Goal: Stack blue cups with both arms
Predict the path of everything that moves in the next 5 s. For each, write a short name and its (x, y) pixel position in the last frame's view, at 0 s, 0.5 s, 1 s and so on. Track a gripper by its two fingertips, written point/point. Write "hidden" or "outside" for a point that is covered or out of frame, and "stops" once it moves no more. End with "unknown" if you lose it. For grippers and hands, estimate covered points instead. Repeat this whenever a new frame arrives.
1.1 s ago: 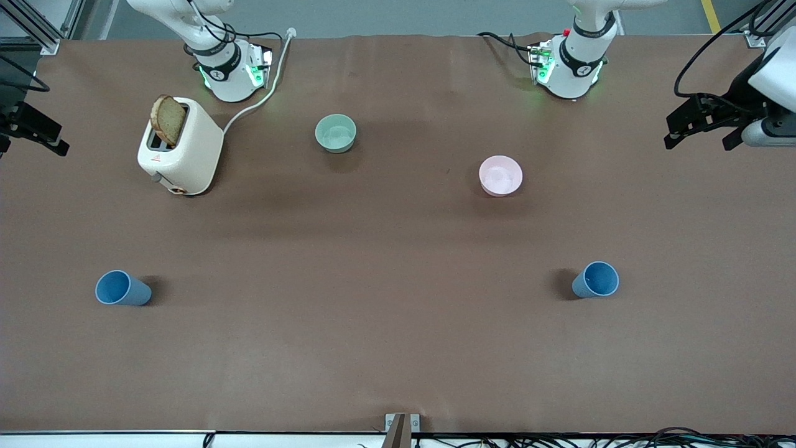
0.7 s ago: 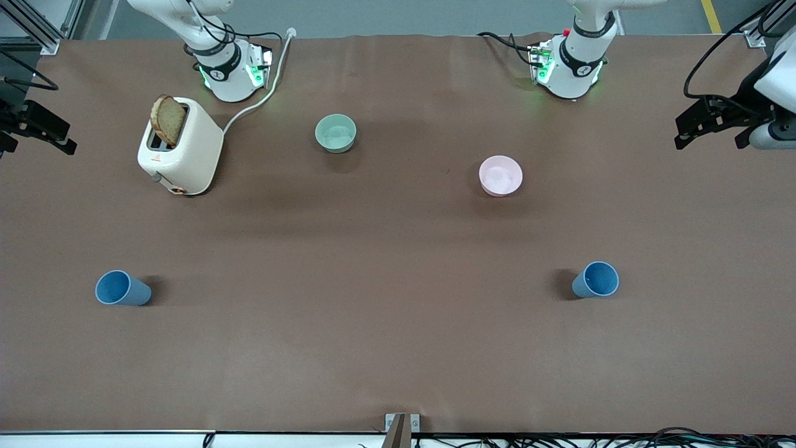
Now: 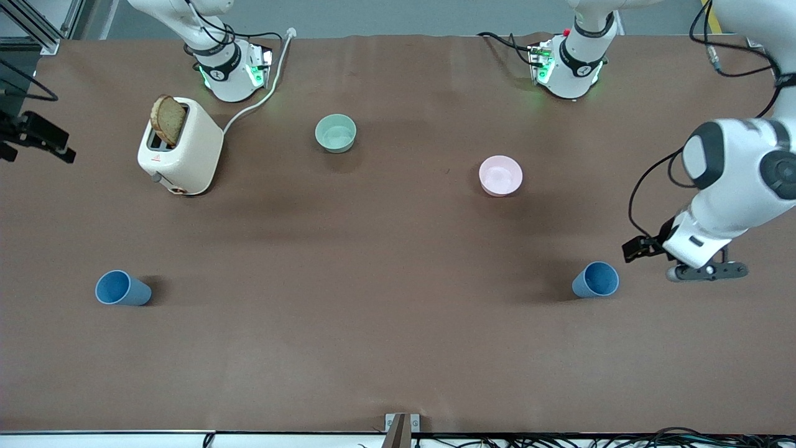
blue cup: (596, 280) (596, 280) (595, 279) (559, 280) (471, 261) (405, 241) (394, 239) stops
blue cup: (123, 289) (123, 289) (123, 289) (123, 289) (123, 288) (118, 279) (140, 253) (251, 226) (341, 222) (386, 227) (394, 227)
robot's left gripper: (630, 258)/(669, 256) (606, 272)/(635, 270) (608, 278)/(615, 278) (583, 282)/(585, 282) (473, 256)/(475, 256) (416, 237)/(418, 237) (404, 239)/(410, 236) (458, 265)/(493, 250) (591, 222)/(642, 213) (635, 181)/(689, 177) (648, 154)/(701, 152)
robot's right gripper: (18, 158)/(72, 159) (24, 229)/(71, 234) (49, 268)/(86, 271) (89, 286)/(117, 287) (105, 289)/(107, 290) (91, 281)/(93, 281) (97, 250)/(99, 250) (229, 225)/(231, 225) (330, 220)/(332, 220) (370, 226)/(372, 226) (378, 224)/(380, 224)

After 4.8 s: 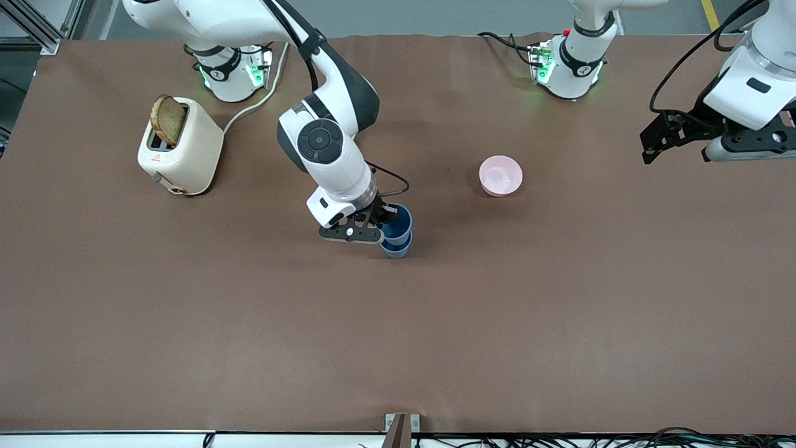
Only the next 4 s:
robot's left gripper: (647, 160)/(701, 157) (647, 154)/(700, 151) (646, 154)/(699, 152) (645, 154)/(698, 151) (645, 154)/(698, 151) (644, 154)/(697, 151) (646, 153)/(699, 150) (645, 150)/(699, 148) (644, 143)/(699, 145)
robot's right gripper: (378, 224)/(379, 224) (378, 225)/(380, 225) (380, 230)/(385, 230) (357, 232)/(382, 235) (269, 240)/(307, 250) (89, 234)/(132, 243) (3, 142)/(54, 148) outside/(54, 113) (21, 139)/(74, 143)

